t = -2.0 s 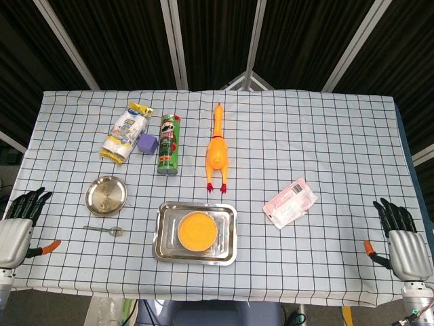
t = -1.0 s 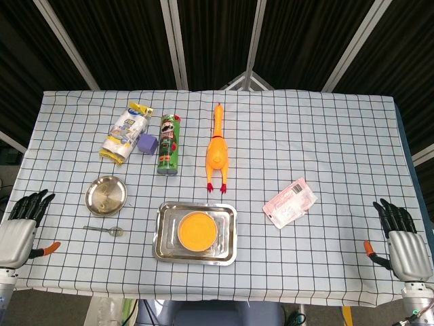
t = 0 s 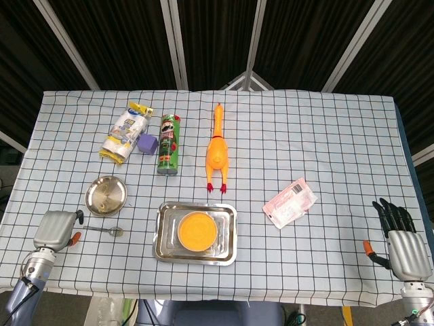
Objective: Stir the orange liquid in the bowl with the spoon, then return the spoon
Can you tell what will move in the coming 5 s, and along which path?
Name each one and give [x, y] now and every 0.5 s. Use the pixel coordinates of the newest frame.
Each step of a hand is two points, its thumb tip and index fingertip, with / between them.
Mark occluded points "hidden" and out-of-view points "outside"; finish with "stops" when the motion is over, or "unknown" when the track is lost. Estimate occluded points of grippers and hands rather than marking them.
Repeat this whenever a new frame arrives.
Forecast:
metal spoon: [105, 230] [105, 230] [105, 230] [105, 230] [106, 232] [109, 231] [130, 220] [167, 217] [186, 222] stops
left robot hand: [80, 233]/[81, 223] [89, 231]/[90, 224] [94, 232]/[95, 225] [95, 230]/[96, 226] [96, 231]/[96, 228] [100, 231]/[100, 228] [120, 219]/[121, 215] [155, 215]/[157, 211] [173, 218]/[176, 214] [172, 219]/[175, 213] [164, 218]/[169, 207]

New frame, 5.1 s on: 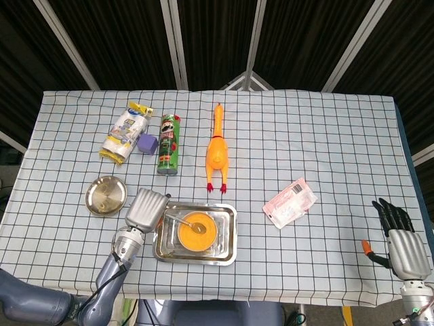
left robot hand: [162, 217]/[167, 206] [167, 219]/[171, 212] [171, 220]/[176, 213] [174, 220]/[179, 213] [174, 219]/[178, 213] [174, 218]/[178, 213] [175, 217]/[179, 213] [175, 217]/[179, 213] [175, 217]/[180, 213] [173, 215]/[177, 211] [170, 219]/[174, 215]

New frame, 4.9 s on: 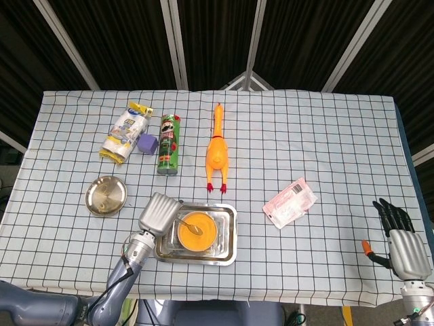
metal spoon: [185, 224] [176, 230] [182, 235] [181, 239] [182, 239] [183, 236] [185, 231] [184, 231] [179, 233] stops
left robot hand: [172, 218]/[176, 214] [164, 224]/[167, 220] [169, 230]/[172, 226] [167, 234]/[170, 230] [168, 234]/[170, 230] [169, 233]/[171, 229] [170, 229]/[173, 225] [169, 228]/[172, 224] [163, 227]/[166, 223] stops

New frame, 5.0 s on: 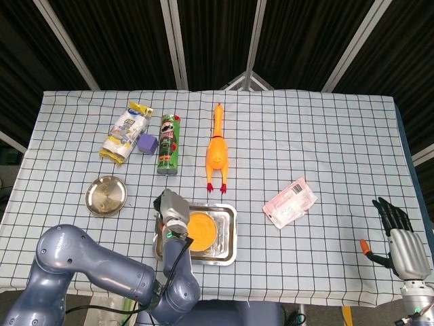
metal spoon: [178, 233] [183, 235] [186, 232] [188, 229] [189, 232] [189, 235] [186, 237] [187, 237] [190, 232] [187, 227] [186, 221]
left robot hand: [162, 227]/[164, 221] [168, 230]/[170, 223] [173, 227]/[174, 221] [175, 223]/[176, 217] [175, 225]/[177, 220] [174, 227]/[176, 222] [172, 229]/[174, 224] [173, 229]/[175, 224] [176, 225]/[178, 220] [172, 221]/[174, 217] [172, 217]/[174, 213]

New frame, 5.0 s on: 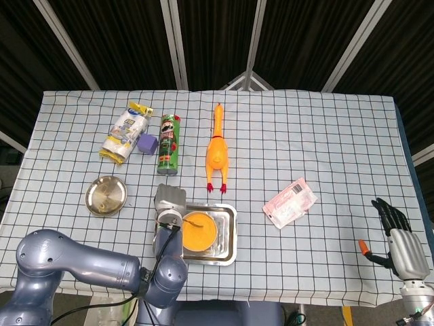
metal spoon: [186, 221] [189, 227] [186, 227] [184, 221] [185, 226] [186, 230] [185, 236] [187, 235] [187, 230] [183, 228] [180, 229]
left robot hand: [172, 217]/[174, 213] [173, 222]/[175, 218] [171, 222]/[173, 218] [169, 217]/[171, 213] [170, 222]/[172, 218] [171, 225]/[173, 221] [170, 231]/[172, 226] [172, 230]/[174, 226] [172, 226]/[174, 222] [168, 225]/[170, 221] [165, 225]/[167, 221]

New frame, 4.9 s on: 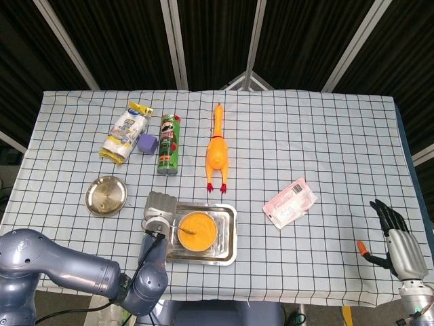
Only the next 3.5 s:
metal spoon: [180, 229] [182, 228] [178, 226] [136, 196] [103, 192] [100, 196] [98, 196] [97, 196]
left robot hand: [165, 225]/[167, 221] [167, 225]/[169, 221] [163, 223]/[165, 219] [121, 196]/[122, 192] [90, 197]/[89, 190] [87, 202]/[87, 194] [84, 204]/[83, 193] [83, 205]/[81, 190]

